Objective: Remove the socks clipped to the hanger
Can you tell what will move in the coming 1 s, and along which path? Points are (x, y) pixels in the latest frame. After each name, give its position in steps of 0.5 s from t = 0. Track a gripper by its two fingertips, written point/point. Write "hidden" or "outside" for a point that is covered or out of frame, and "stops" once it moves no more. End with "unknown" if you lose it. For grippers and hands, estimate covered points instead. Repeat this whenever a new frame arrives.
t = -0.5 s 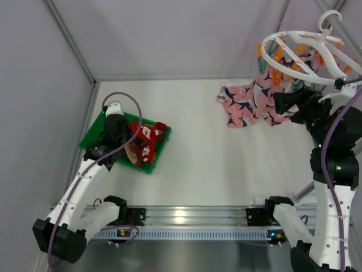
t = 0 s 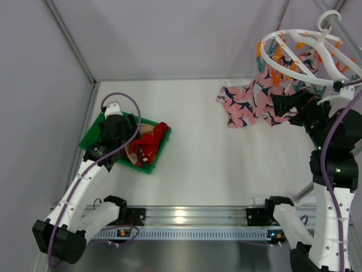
robot's left gripper: (118, 135)/(136, 130) (119, 133)/(140, 128) (146, 132)/(164, 128)
robot's right gripper: (274, 95)/(295, 101) (270, 103)/(290, 108) (256, 122)/(273, 128)

